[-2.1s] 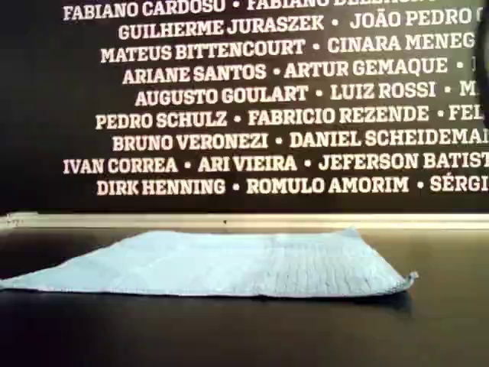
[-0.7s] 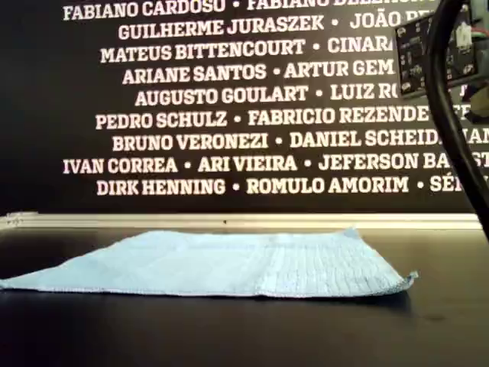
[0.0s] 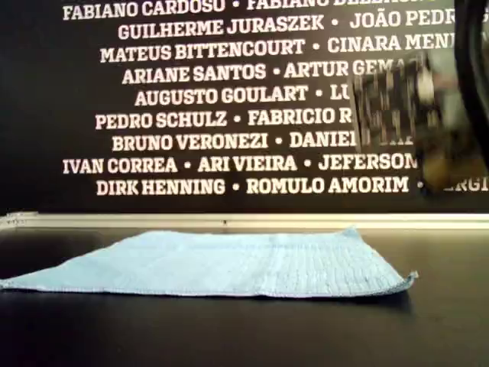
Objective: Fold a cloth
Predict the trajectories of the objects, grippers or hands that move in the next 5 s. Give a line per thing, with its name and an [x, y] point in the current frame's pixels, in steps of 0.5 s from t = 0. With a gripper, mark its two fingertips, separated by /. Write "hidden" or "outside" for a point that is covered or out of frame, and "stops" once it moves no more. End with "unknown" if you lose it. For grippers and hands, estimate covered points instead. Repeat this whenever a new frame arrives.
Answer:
light blue cloth: [228, 265] [228, 265] [228, 265] [227, 265] [226, 265] [226, 265] [225, 266] [216, 268] [214, 250] [218, 238] [220, 238]
left gripper: outside outside outside [5, 286]/[38, 252] [10, 282]/[43, 249] [24, 281]/[46, 260] [24, 282]/[37, 274] outside [45, 206]/[54, 198] [70, 210]/[78, 203] [110, 215]/[117, 210]
right gripper: [427, 194]/[420, 182] [403, 281]/[390, 249] [395, 290]/[385, 261] [390, 291]/[381, 264] [382, 291]/[374, 268] [381, 291]/[376, 275] [387, 294]/[383, 282] [391, 276]/[388, 263] [377, 214]/[375, 203] [359, 188]/[357, 180] [346, 199]/[344, 192]

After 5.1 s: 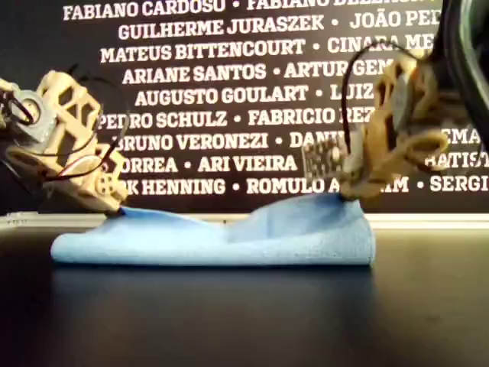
light blue cloth: [220, 238] [220, 239] [212, 248] stops
left gripper: [118, 216]/[125, 212] [107, 234]/[113, 229] [109, 234]/[118, 212] outside outside outside outside outside outside outside [40, 256]/[62, 221]
right gripper: [343, 201]/[341, 195] [341, 207]/[338, 202] [343, 206]/[339, 192] [372, 136]/[364, 117] [390, 94]/[379, 72] outside outside outside outside [377, 223]/[373, 207] [358, 259]/[353, 233]

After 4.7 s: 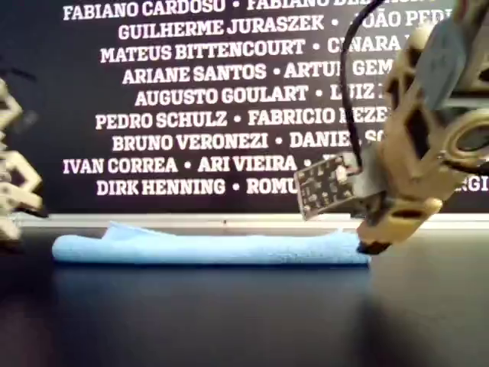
light blue cloth: [212, 248] [212, 248] [212, 248] [212, 248] [210, 249] [207, 251] [200, 247] [200, 264] [205, 269] stops
left gripper: [22, 252]/[47, 216] [53, 258]/[72, 225] [65, 259]/[81, 228] [67, 259]/[81, 230] [57, 260]/[69, 237] [43, 262]/[53, 245] [18, 256]/[25, 242] [6, 277]/[13, 261] outside outside outside
right gripper: [361, 252]/[358, 229] [357, 264]/[349, 236] [351, 267]/[342, 240] [347, 265]/[339, 242] [349, 264]/[343, 246] [353, 263]/[348, 250] [362, 244]/[358, 233] [378, 271]/[373, 256] [386, 281]/[377, 261] [407, 180]/[392, 150] [409, 190]/[400, 153]

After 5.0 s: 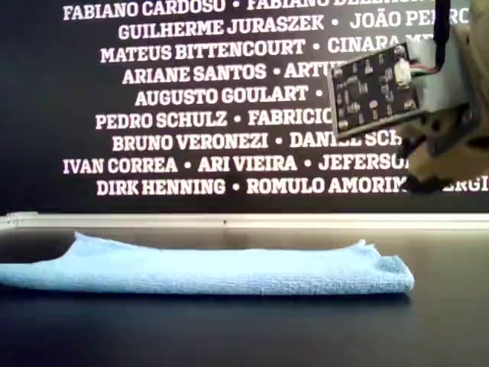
light blue cloth: [205, 269] [205, 269] [202, 269] [199, 269] [196, 268] [196, 269] [194, 265] [170, 261] [139, 256] [115, 252] [112, 260]
right gripper: [409, 190]/[400, 153] [411, 263]/[401, 214] [399, 271]/[389, 228] [388, 279]/[377, 243] [376, 287]/[364, 257] [377, 287]/[370, 273] [357, 241]/[352, 234] [259, 219]/[254, 213] [143, 205]/[138, 199] [49, 195]/[42, 188] [52, 202]/[42, 177]

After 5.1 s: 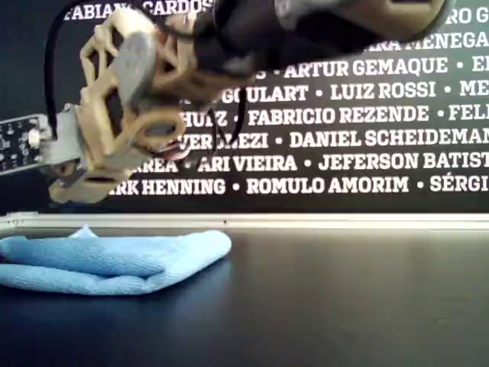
right gripper: [53, 203]/[42, 174] [231, 131]/[225, 121] outside outside outside outside outside outside outside outside outside

